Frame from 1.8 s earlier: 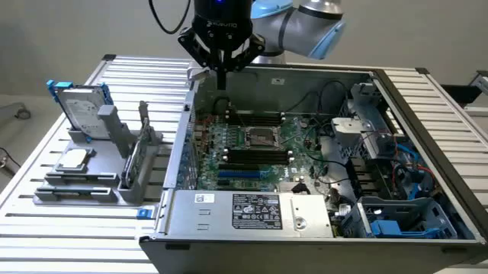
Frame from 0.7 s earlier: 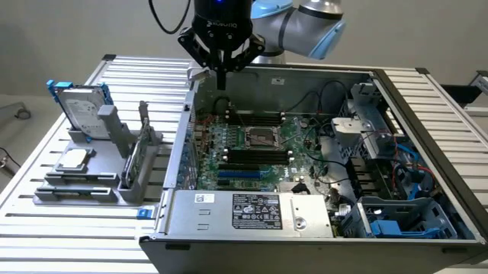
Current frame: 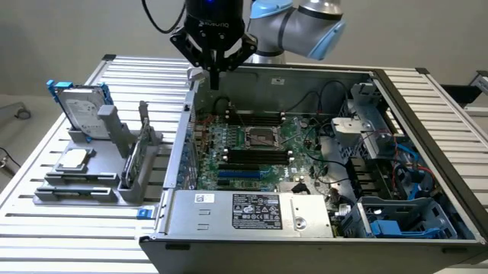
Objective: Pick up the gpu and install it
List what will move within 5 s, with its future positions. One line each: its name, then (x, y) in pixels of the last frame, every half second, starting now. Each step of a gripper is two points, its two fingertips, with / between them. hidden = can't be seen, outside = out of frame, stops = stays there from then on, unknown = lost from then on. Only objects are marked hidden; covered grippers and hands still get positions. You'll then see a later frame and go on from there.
gripper: (214, 86)/(213, 86) (200, 86)/(200, 86) (187, 87)/(187, 87) (175, 89)/(174, 89) (162, 92)/(162, 92) (150, 94)/(150, 94) (139, 97)/(138, 97) (128, 99)/(128, 99) stops

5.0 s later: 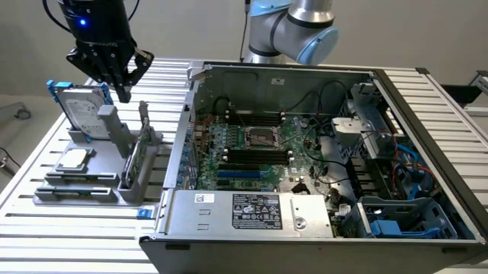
gripper: (126, 100)/(125, 100) (126, 100)/(125, 100) (131, 100)/(120, 100) (134, 101)/(116, 100) (134, 108)/(116, 107) (135, 114)/(117, 113) (136, 118)/(118, 117) (137, 121)/(119, 120) (138, 125)/(121, 124) (139, 128)/(122, 128) (140, 131)/(123, 131)

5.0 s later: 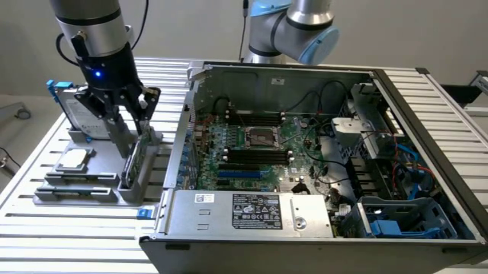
gripper: (140, 131)/(123, 131) (141, 135)/(124, 134) (142, 139)/(125, 138) (143, 143)/(126, 143) (143, 147)/(126, 147) (144, 150)/(127, 150) stops

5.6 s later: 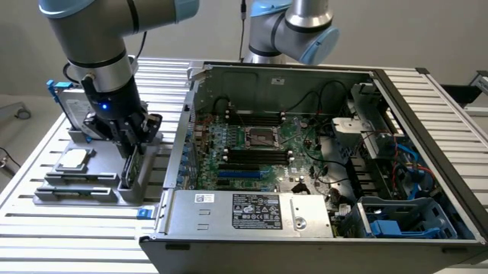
graphics card: (136, 153) (136, 153) (136, 153) (136, 153) (137, 153) (137, 152) (137, 152) (137, 150) (136, 146) (133, 140) (131, 134)
gripper: (142, 151)/(128, 151) (140, 151)/(131, 151) (140, 151)/(132, 151) (140, 151)/(132, 151) (140, 150)/(132, 150) (140, 149)/(132, 149) (141, 148)/(132, 148) (140, 146)/(132, 146) (139, 142)/(131, 141) (137, 136)/(128, 135) (134, 128)/(125, 128)

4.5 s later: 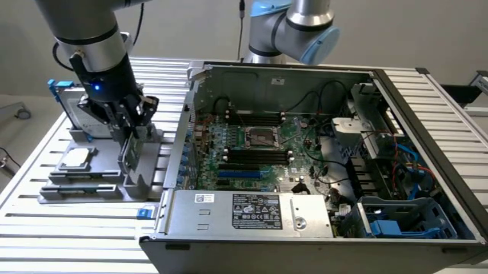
graphics card: (133, 140) (131, 134) (128, 127) (125, 120) (133, 113) (142, 105) (152, 98) (163, 95) (174, 91) (186, 87) (198, 85)
gripper: (137, 136)/(128, 135) (134, 128)/(125, 128) (131, 120)/(122, 119) (129, 111)/(120, 111) (136, 102)/(126, 102) (145, 92)/(135, 92) (155, 82)/(144, 81) (166, 71)/(155, 70) (177, 66)/(166, 65) (191, 67)/(180, 66) (206, 71)/(196, 70)

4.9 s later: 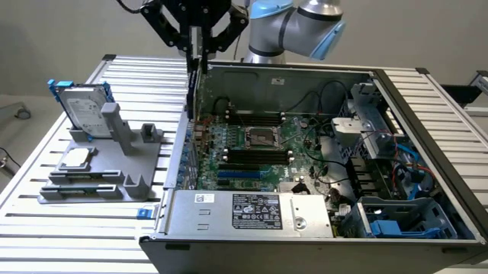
graphics card: (194, 84) (210, 89) (226, 94) (242, 99) (258, 104) (266, 107) (274, 110) (279, 112) stops
gripper: (204, 70)/(193, 69) (218, 75)/(208, 75) (233, 81)/(223, 80) (247, 86)/(237, 85) (260, 91)/(250, 90) (273, 95)/(263, 95) (281, 100)/(272, 99) stops

